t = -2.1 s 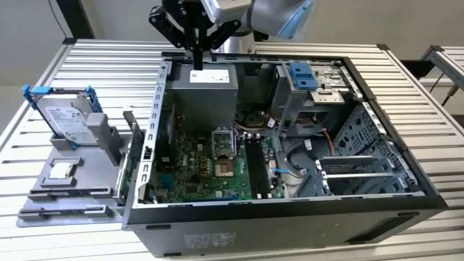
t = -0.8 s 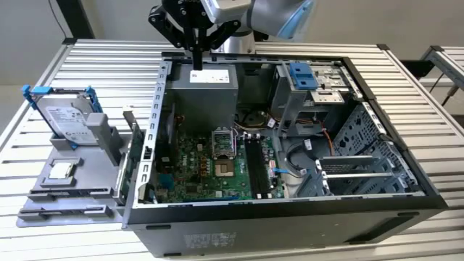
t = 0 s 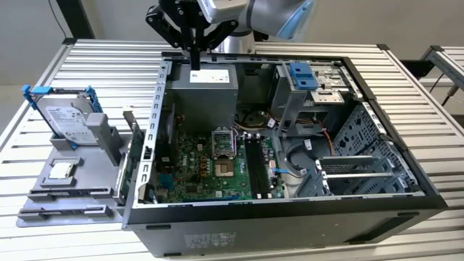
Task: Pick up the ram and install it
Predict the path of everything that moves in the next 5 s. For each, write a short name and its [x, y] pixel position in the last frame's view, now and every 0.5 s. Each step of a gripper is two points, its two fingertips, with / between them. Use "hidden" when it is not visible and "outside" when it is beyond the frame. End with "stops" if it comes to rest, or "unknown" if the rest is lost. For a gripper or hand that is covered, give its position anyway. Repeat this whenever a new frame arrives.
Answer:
gripper: [196, 69]/[196, 69] [192, 69]/[192, 69] [188, 69]/[188, 69] [184, 69]/[184, 69] [179, 69]/[179, 69] [173, 69]/[173, 69] [167, 69]/[167, 69] [159, 69]/[159, 69] [150, 69]/[150, 69] [140, 69]/[140, 69] [131, 69]/[131, 69]

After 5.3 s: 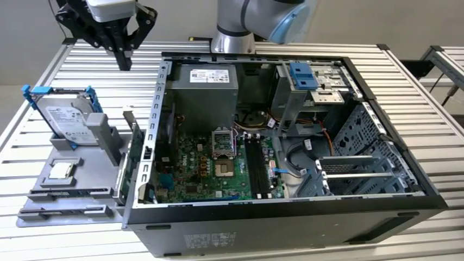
gripper: [126, 69]/[126, 69] [118, 70]/[118, 70] [109, 70]/[109, 70] [101, 70]/[101, 70] [92, 70]/[92, 70] [83, 70]/[83, 70] [74, 70]/[74, 70] [66, 70]/[66, 70] [59, 70]/[59, 70] [51, 70]/[51, 70] [44, 71]/[44, 71]

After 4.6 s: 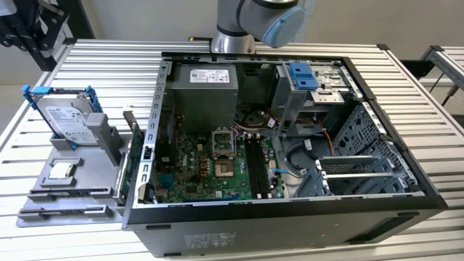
gripper: [50, 71]/[50, 71] [42, 71]/[42, 71] [33, 71]/[33, 71] [31, 71]/[31, 71] [31, 71]/[31, 71] [28, 76]/[28, 76] [22, 83]/[22, 83] [15, 92]/[15, 92] [7, 100]/[7, 100] outside outside

